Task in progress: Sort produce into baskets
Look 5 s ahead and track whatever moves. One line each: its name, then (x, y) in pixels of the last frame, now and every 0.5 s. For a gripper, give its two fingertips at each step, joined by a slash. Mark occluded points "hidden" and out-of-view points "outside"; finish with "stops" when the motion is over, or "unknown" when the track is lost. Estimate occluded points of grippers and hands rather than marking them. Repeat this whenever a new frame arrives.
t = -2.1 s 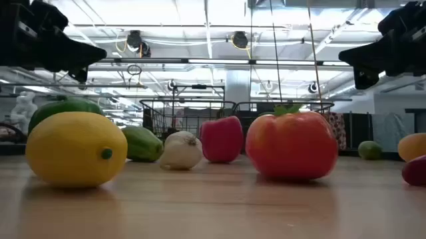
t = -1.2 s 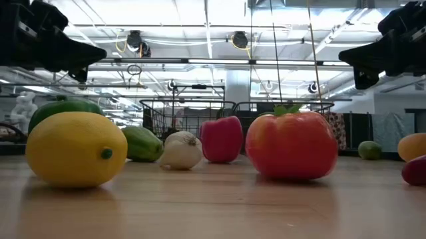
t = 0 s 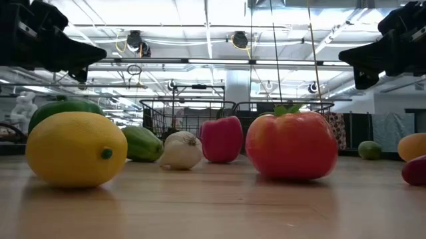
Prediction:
robot's left gripper: (105, 56)/(104, 54) (105, 56)/(104, 55) (105, 56)/(104, 54) (105, 56)/(104, 55) (105, 56)/(104, 55) (105, 56)/(104, 55) (105, 56)/(104, 55) (105, 56)/(104, 54) (105, 56)/(104, 55) (107, 57)/(106, 56) outside
robot's right gripper: (339, 57)/(339, 57) (339, 57)/(339, 57) (339, 57)/(339, 57) (339, 57)/(339, 57) (339, 57)/(339, 57) (339, 57)/(339, 57) (339, 49)/(339, 49) outside outside (312, 39)/(312, 39) (310, 43)/(310, 43)

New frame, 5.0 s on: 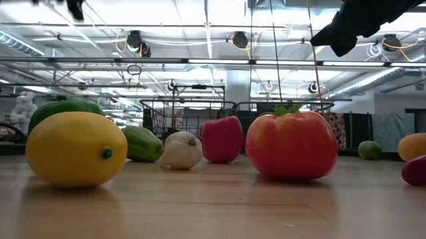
red-orange apple: hidden hidden hidden hidden hidden hidden hidden hidden hidden (275, 72) (277, 39)
robot's right gripper: (310, 43)/(310, 43) (308, 54)/(308, 54) (292, 77)/(292, 77) (287, 92)/(284, 96) (281, 95)/(280, 100) (272, 108)/(272, 111) (269, 111)/(268, 113) (269, 112)/(269, 113) (269, 94)/(269, 95) (275, 45)/(275, 45) outside

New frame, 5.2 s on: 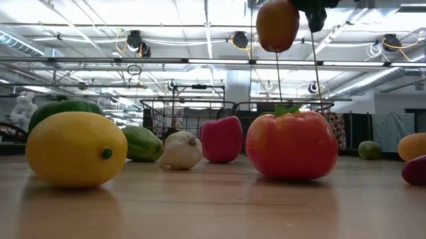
red-orange apple: (278, 25) (274, 40) (261, 72) (254, 111) (252, 127) (252, 137) hidden hidden hidden hidden hidden
robot's left gripper: outside outside outside outside (174, 8)/(174, 8) (176, 12)/(176, 12) (174, 15)/(174, 15) outside (105, 39)/(105, 38) (62, 70)/(59, 67) (70, 81)/(62, 79)
robot's right gripper: (275, 1)/(275, 2) (271, 19)/(271, 19) (259, 57)/(259, 57) (251, 95)/(251, 96) (246, 113)/(247, 113) (244, 118)/(246, 119) (248, 79)/(252, 81) (275, 18)/(276, 25) (282, 21)/(282, 28) (281, 13)/(281, 22) (280, 5)/(280, 14)

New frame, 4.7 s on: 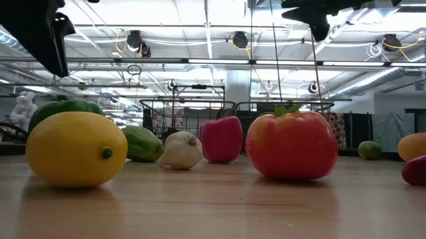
green bell pepper: (67, 135) (67, 135) (69, 136) (70, 136) (69, 137) (66, 136) (62, 135) (76, 137) (94, 140) (100, 140) (102, 140)
robot's left gripper: (65, 77)/(58, 73) (62, 96)/(54, 96) (66, 99)/(61, 99) (73, 102)/(70, 102) (68, 103)/(67, 102) (70, 104)/(67, 103) (58, 106)/(54, 104) (52, 106)/(52, 106) (46, 115)/(46, 115) (57, 134)/(56, 134) (61, 148)/(61, 147)

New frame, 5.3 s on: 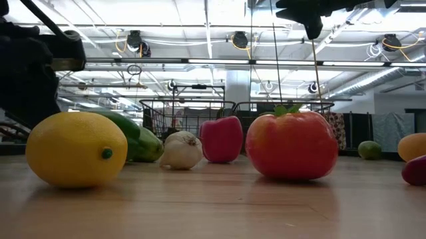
green bell pepper: (104, 140) (106, 139) (102, 139) (103, 139) (106, 139) (107, 139) (104, 139) (109, 139) (122, 115) (142, 57) (172, 15)
robot's left gripper: (68, 145)/(69, 143) (74, 142)/(75, 140) (70, 161)/(70, 163) (71, 160)/(69, 163) (71, 159)/(69, 163) (72, 158)/(69, 162) (72, 158)/(70, 161) (77, 146)/(76, 148) (83, 144)/(83, 144) (97, 88)/(96, 88) (160, 7)/(161, 7)

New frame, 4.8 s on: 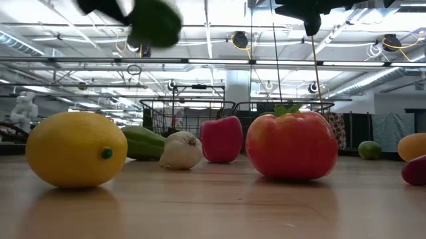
green bell pepper: (154, 22) (198, 4) (206, 69) (202, 93) (197, 116) (193, 139) (190, 139) stops
robot's left gripper: (131, 23)/(131, 22) (184, 11)/(184, 11) (196, 74)/(196, 74) (190, 120)/(190, 120) (190, 124)/(192, 124) (197, 118)/(200, 118) (199, 84)/(202, 81) (201, 55)/(202, 54) (154, 61)/(151, 61) (136, 81)/(133, 82) (139, 71)/(135, 70)
robot's right gripper: (274, 2)/(274, 10) (275, 4)/(274, 11) outside outside outside outside (274, 0)/(274, 6) (274, 2)/(274, 10) (280, 24)/(280, 31) (314, 39)/(309, 50) outside

